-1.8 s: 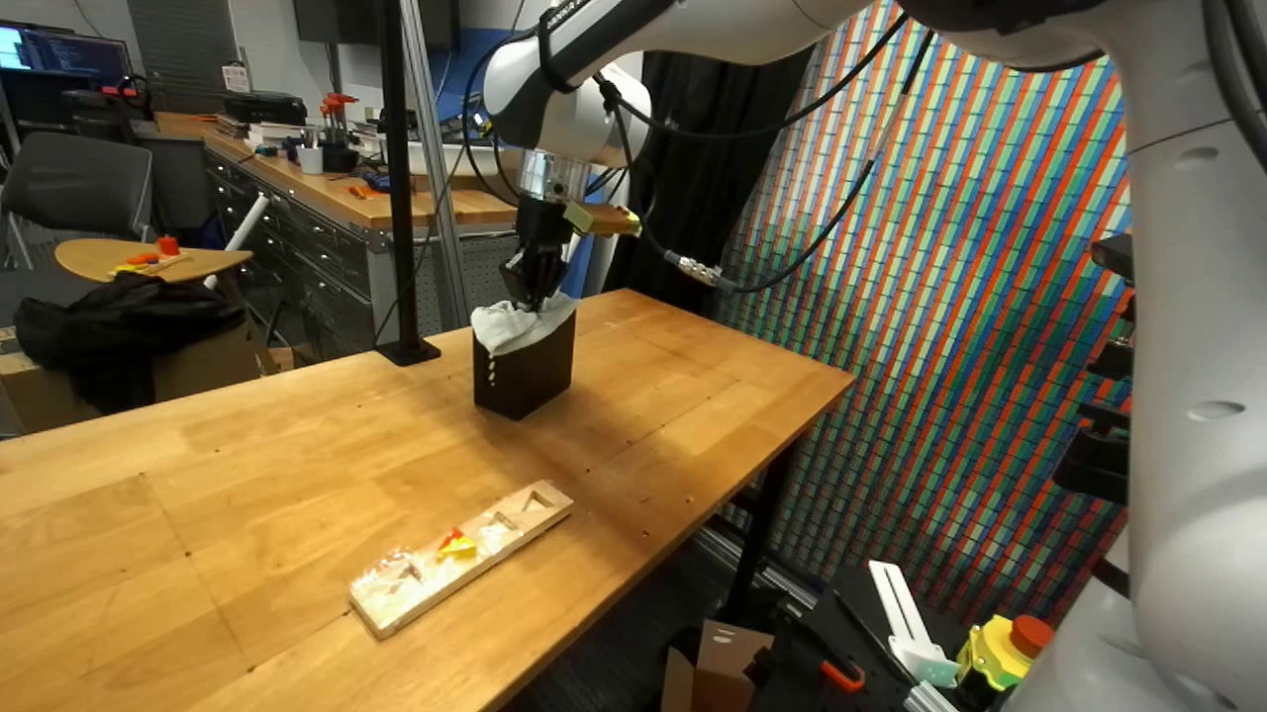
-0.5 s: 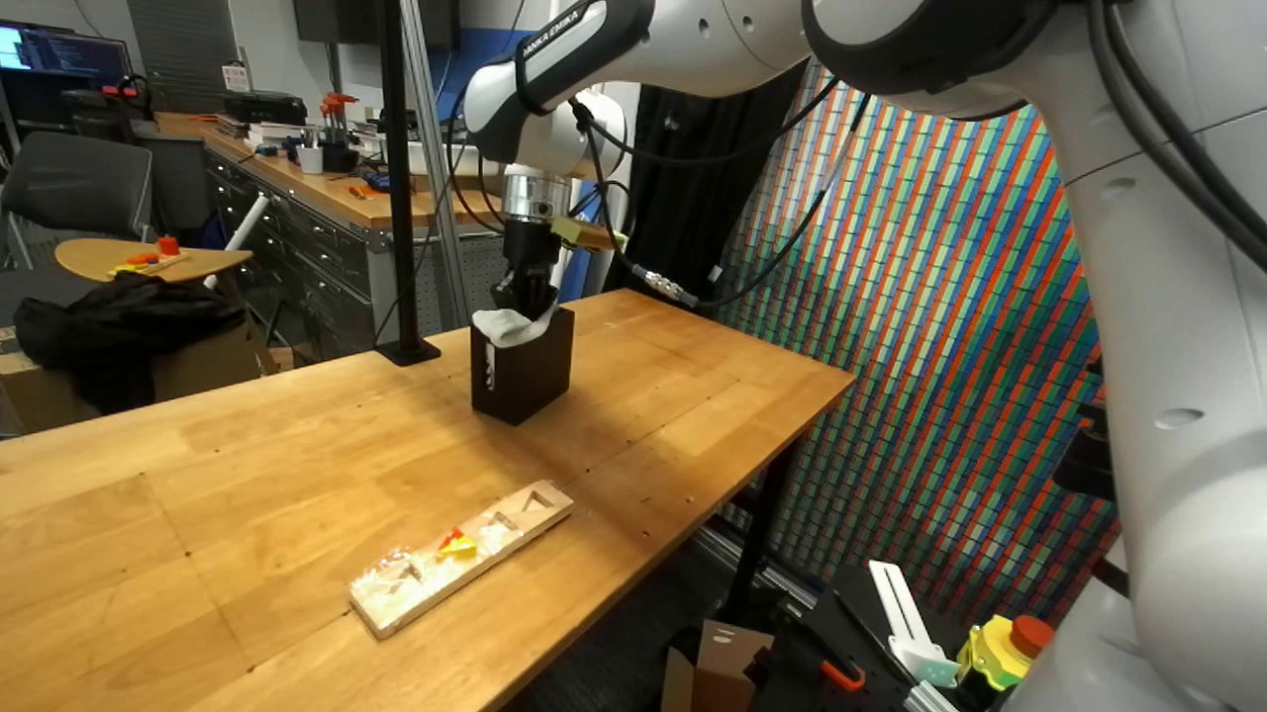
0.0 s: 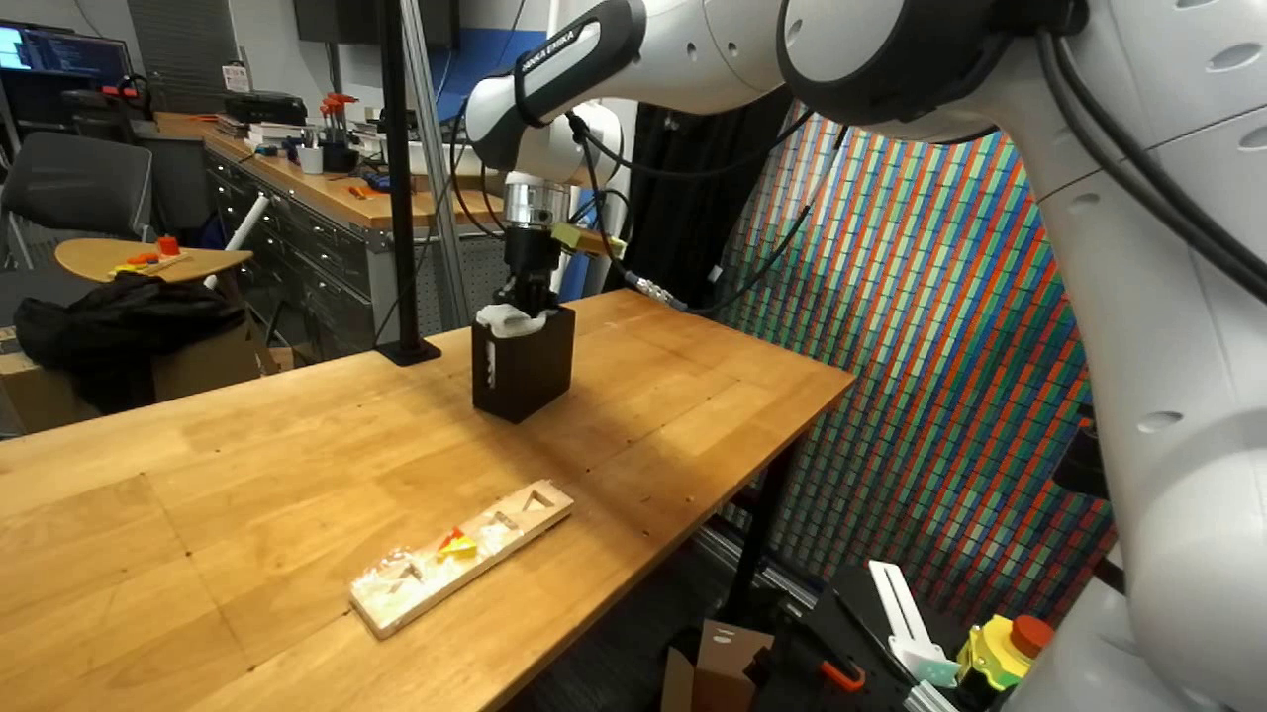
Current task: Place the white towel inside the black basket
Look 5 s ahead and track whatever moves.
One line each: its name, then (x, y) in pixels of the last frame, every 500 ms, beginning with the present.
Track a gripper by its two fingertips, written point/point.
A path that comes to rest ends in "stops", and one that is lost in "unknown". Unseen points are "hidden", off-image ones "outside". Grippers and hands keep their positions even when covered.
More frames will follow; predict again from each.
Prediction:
gripper: (526, 357)/(526, 357) (529, 350)/(529, 350) (527, 296)/(526, 296) (513, 256)/(512, 256) (490, 282)/(489, 282) (495, 330)/(495, 331) (498, 346)/(497, 346) (503, 342)/(503, 342) (507, 327)/(506, 327) (507, 305)/(506, 306) (511, 301)/(510, 302)

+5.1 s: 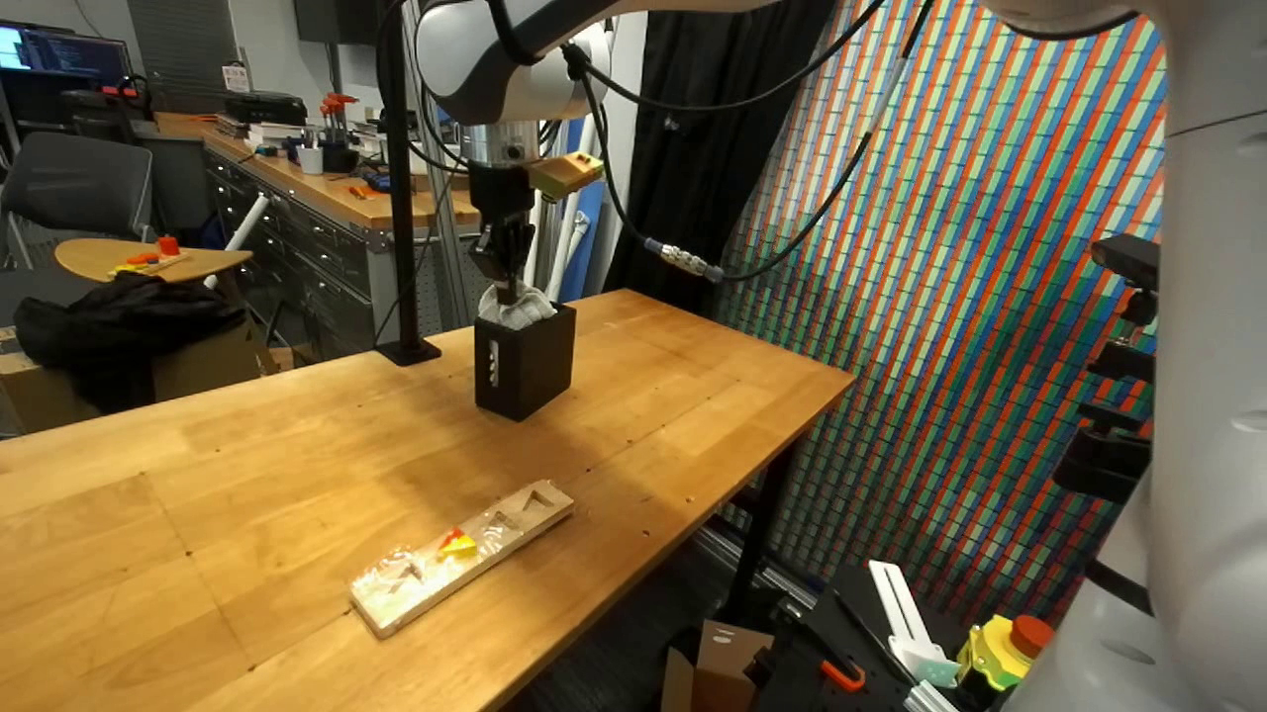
white towel: (515, 322) (519, 326) (519, 328) (519, 330) (520, 346) (524, 356) (525, 358) (527, 358) (534, 360) stops
gripper: (510, 301)/(509, 301) (517, 306)/(517, 306) (531, 306)/(530, 306) (529, 311)/(529, 311) (532, 340)/(531, 341) (538, 353)/(538, 353) (536, 355)/(535, 355) (534, 357)/(533, 357) (545, 358)/(544, 358) (560, 325)/(559, 325) (629, 275)/(625, 275)

